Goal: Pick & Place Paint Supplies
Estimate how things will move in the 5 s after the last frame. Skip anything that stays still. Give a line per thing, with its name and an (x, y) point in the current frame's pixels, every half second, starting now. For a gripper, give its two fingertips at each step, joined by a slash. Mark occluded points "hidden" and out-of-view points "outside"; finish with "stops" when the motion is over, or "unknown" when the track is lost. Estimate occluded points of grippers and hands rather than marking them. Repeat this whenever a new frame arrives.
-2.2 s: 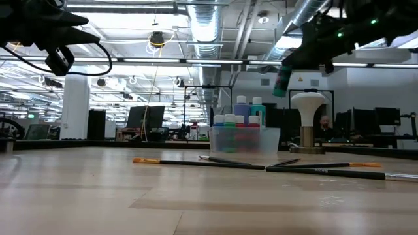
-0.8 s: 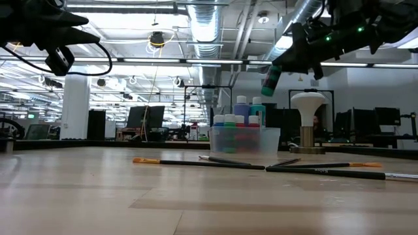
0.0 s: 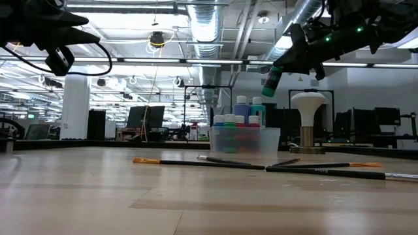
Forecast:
small green paint bottle: (273, 80) (274, 82) (272, 80) (270, 96) (267, 105) (265, 113) (266, 112) (269, 119) (269, 120) (265, 122) (262, 128)
robot's right gripper: (273, 65)/(277, 69) (274, 66)/(277, 70) (272, 65)/(275, 69) (267, 80)/(270, 83) (264, 91)/(267, 93) (260, 97)/(262, 98) (263, 98)/(265, 99) (266, 104)/(269, 105) (267, 104)/(269, 105) (263, 108)/(265, 109) (258, 113)/(261, 114)

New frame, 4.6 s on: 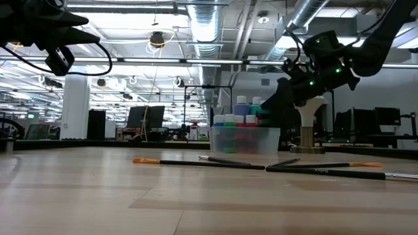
small green paint bottle: (264, 123) (261, 129) (261, 132) stops
robot's right gripper: (260, 107)/(263, 108) (257, 115)/(260, 115) (257, 116)/(259, 117) (256, 122)/(258, 122) (253, 122)/(257, 123) (253, 97)/(258, 101) (273, 38)/(276, 44) (298, 17)/(297, 26) (337, 75)/(323, 82) (387, 145)/(356, 143) (391, 183)/(362, 175)

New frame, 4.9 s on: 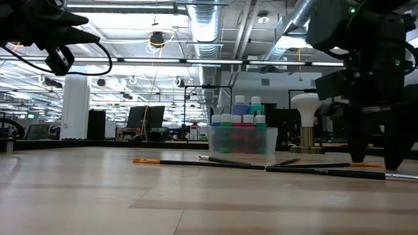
black paintbrush with orange bristles: (327, 166) (321, 163) (358, 135) (374, 97) hidden hidden hidden hidden hidden hidden hidden
robot's right gripper: (393, 182)/(361, 174) (375, 179)/(373, 178) (409, 147)/(409, 147) outside outside outside stops

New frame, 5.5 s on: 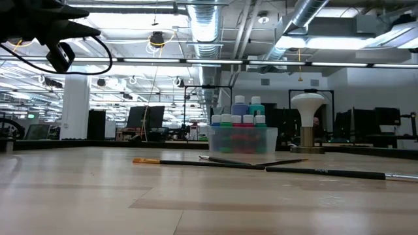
robot's right gripper: outside outside outside outside outside outside (375, 16)/(372, 30) (302, 74)/(290, 81) (307, 139)/(292, 138) (315, 163)/(300, 160) (316, 172)/(315, 172)

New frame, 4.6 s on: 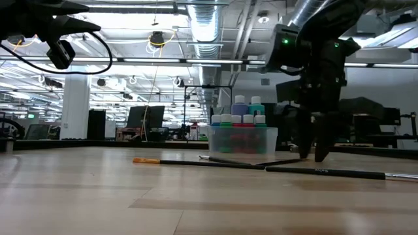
thin black paintbrush: (281, 163) (272, 159) (323, 126) (374, 65) hidden hidden hidden hidden hidden hidden hidden
robot's right gripper: (317, 169)/(303, 165) (318, 172)/(318, 172) (376, 136)/(376, 136) (410, 61)/(410, 61) outside outside stops

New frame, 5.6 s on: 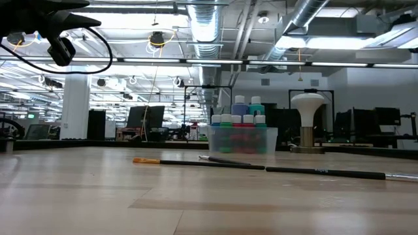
thick black paintbrush with silver ferrule: (346, 174) (346, 174) (346, 174) (346, 174) (346, 174) (346, 174) (346, 174) (346, 174) (346, 174) (351, 172) (361, 170)
robot's right gripper: outside outside outside outside (387, 2)/(387, 19) (353, 58)/(353, 74) (355, 27)/(345, 54) (378, 80)/(373, 94) (416, 153)/(394, 153) outside outside

